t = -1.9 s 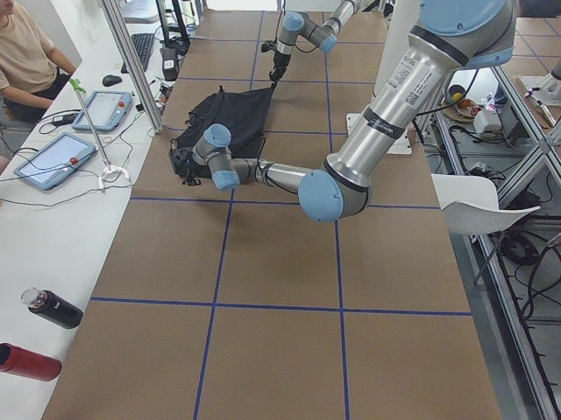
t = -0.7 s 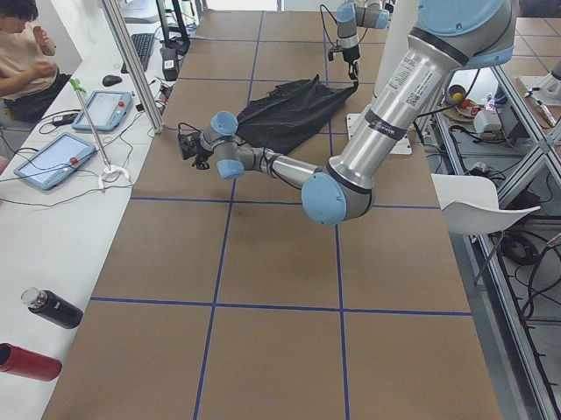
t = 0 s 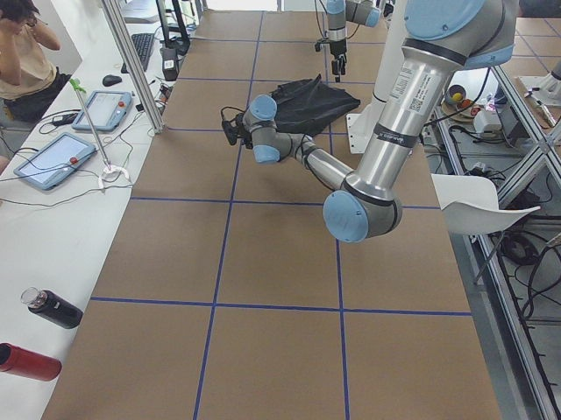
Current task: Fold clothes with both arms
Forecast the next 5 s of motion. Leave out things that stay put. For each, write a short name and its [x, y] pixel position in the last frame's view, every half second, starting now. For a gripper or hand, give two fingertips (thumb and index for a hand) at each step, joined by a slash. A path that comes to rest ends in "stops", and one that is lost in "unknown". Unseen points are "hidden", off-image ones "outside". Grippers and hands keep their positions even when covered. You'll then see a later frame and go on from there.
black garment: [295, 115] [295, 115] [295, 115] [295, 115] [291, 116] [280, 121] [268, 125] [263, 127] [257, 129] [252, 130] [252, 130]
robot's left gripper: [243, 144]/[239, 134] [276, 150]/[270, 141] [282, 158]/[277, 149] [281, 161]/[277, 153] [277, 155]/[277, 155] [254, 142]/[253, 142] [205, 140]/[205, 140] [185, 134]/[185, 133] [192, 140]/[191, 123] [209, 151]/[209, 132] [213, 154]/[214, 135]
robot's right gripper: [339, 83]/[343, 77] [306, 81]/[314, 77] [296, 83]/[305, 79] [296, 84]/[304, 80] [296, 85]/[304, 81] [293, 83]/[302, 80] [289, 80]/[298, 77] [280, 78]/[289, 76] [280, 86]/[289, 82] [302, 103]/[300, 92] [306, 111]/[299, 100]

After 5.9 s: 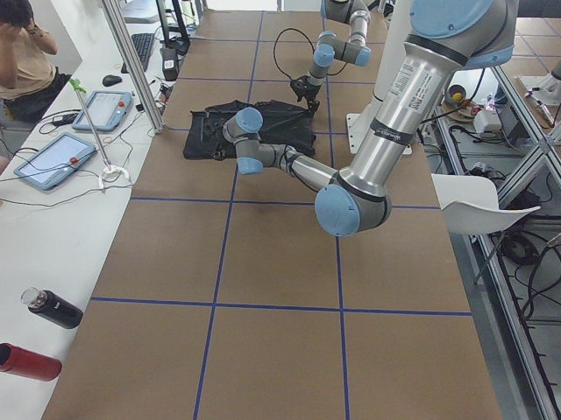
robot's right gripper: [307, 114]/[299, 102] [302, 108]/[294, 96] [304, 105]/[296, 93] [302, 104]/[296, 92] [294, 109]/[288, 97] [290, 113]/[284, 101] [290, 115]/[284, 102] [290, 116]/[284, 103] [290, 117]/[284, 104] [291, 116]/[286, 104] [289, 108]/[283, 97]

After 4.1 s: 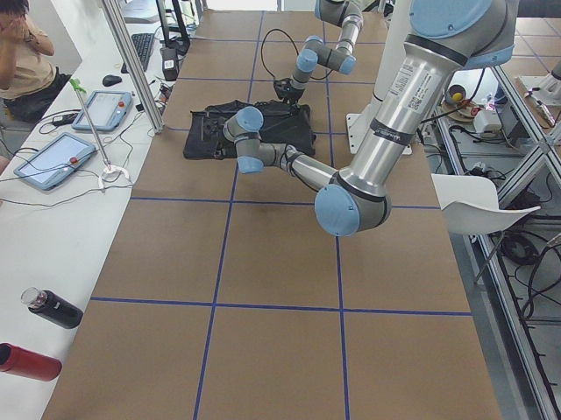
human hand on the left: [19, 25]/[23, 21] [20, 25]/[22, 20] [21, 25]/[21, 19] [24, 27]/[24, 20] [41, 40]/[53, 35] [43, 42]/[54, 39] [45, 43]/[55, 43] [49, 42]/[61, 42] [53, 40]/[67, 40] [54, 45]/[67, 48] [55, 49]/[67, 55]
human hand on the right: [26, 31]/[23, 24] [27, 31]/[23, 24] [28, 31]/[24, 23] [30, 33]/[28, 26] [42, 45]/[51, 45] [40, 43]/[49, 42] [39, 41]/[47, 39] [44, 41]/[55, 39] [50, 41]/[62, 39] [48, 42]/[60, 42] [46, 42]/[57, 45]
robot's right gripper: [290, 117]/[285, 104] [291, 115]/[285, 103] [290, 105]/[284, 94] [288, 102]/[283, 90] [281, 114]/[275, 102] [279, 117]/[274, 104] [279, 115]/[274, 103] [274, 102]/[268, 90] [270, 102]/[264, 90] [266, 114]/[261, 101] [267, 116]/[262, 103]

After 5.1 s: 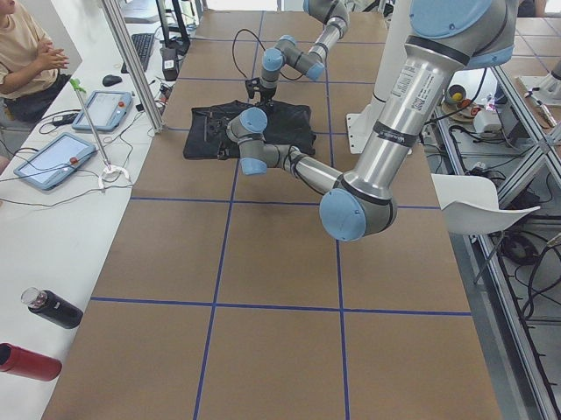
human hand on the left: [55, 51]/[67, 57] [41, 42]/[52, 41] [69, 58]/[80, 57] [105, 78]/[115, 78] [111, 79]/[121, 81] stops
human hand on the right: [46, 42]/[56, 46] [50, 41]/[60, 43] [64, 38]/[73, 40] [79, 35]/[88, 36] [97, 36]/[106, 37] [115, 38]/[124, 37] [123, 39]/[131, 38] [124, 38]/[133, 37] [126, 37]/[135, 36] [130, 36]/[140, 35] [135, 37]/[145, 35]
robot's right gripper: [267, 115]/[263, 103] [263, 105]/[258, 93] [259, 96]/[254, 84] [255, 97]/[251, 85] [267, 96]/[273, 86] [279, 97]/[288, 92] [287, 102]/[296, 97] [291, 103]/[300, 98] [294, 103]/[301, 99] [298, 102]/[298, 102] [298, 100]/[299, 100]

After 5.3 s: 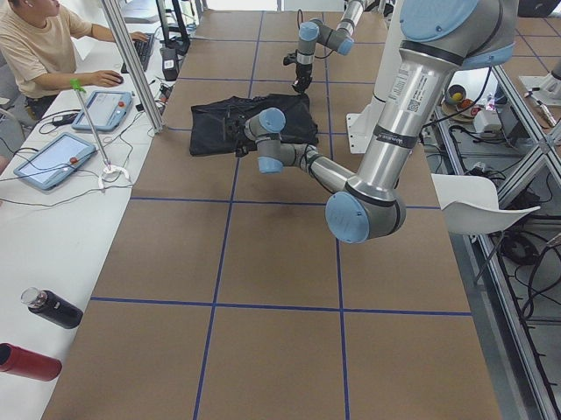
black garment: [254, 124] [259, 122] [263, 121] stops
robot's left gripper: [233, 150]/[232, 129] [278, 143]/[272, 123] [315, 145]/[305, 128] [331, 146]/[322, 131] [331, 145]/[325, 134] [331, 144]/[324, 133] [330, 143]/[324, 133] [329, 144]/[324, 135] [325, 139]/[325, 139] [326, 127]/[326, 127] [324, 108]/[324, 108]
robot's right gripper: [300, 99]/[301, 99] [310, 95]/[310, 95] [313, 96]/[313, 96] [314, 97]/[314, 97] [314, 97]/[314, 97] [314, 97]/[315, 97] [314, 97]/[315, 97] [314, 97]/[315, 97] [314, 97]/[315, 97] [315, 96]/[315, 95] [311, 77]/[312, 77]

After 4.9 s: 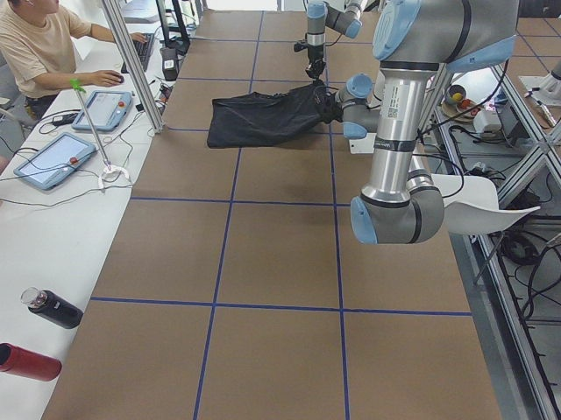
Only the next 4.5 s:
black garment: [267, 118] [258, 118] [250, 118] [245, 118] stops
human hand on the left: [112, 77]/[123, 81] [112, 77]/[123, 81] [112, 77]/[123, 81] [112, 77]/[123, 81] [112, 77]/[123, 81] [112, 77]/[123, 81] [101, 67]/[110, 71] [87, 56]/[95, 60] [66, 56]/[73, 61] [28, 87]/[32, 94]
human hand on the right: [137, 39]/[146, 39] [137, 39]/[146, 39] [137, 39]/[146, 39] [138, 39]/[147, 39] [130, 40]/[139, 39] [122, 40]/[129, 40] [115, 40]/[123, 40] [109, 40]/[117, 40] [97, 43]/[106, 42] [73, 52]/[80, 53]
robot's left gripper: [327, 112]/[327, 112] [299, 100]/[299, 100] [259, 106]/[259, 106] [234, 120]/[234, 119] [209, 138]/[205, 129] [203, 141]/[195, 121] [216, 156]/[216, 135] [220, 189]/[229, 169] [221, 234]/[236, 212] [243, 254]/[255, 228]
robot's right gripper: [315, 85]/[315, 85] [293, 64]/[293, 64] [259, 71]/[260, 71] [240, 81]/[240, 81] [216, 90]/[223, 87] [208, 82]/[219, 76] [219, 64]/[225, 57] [228, 36]/[230, 28] [247, 17]/[247, 10] [269, 12]/[269, 6]

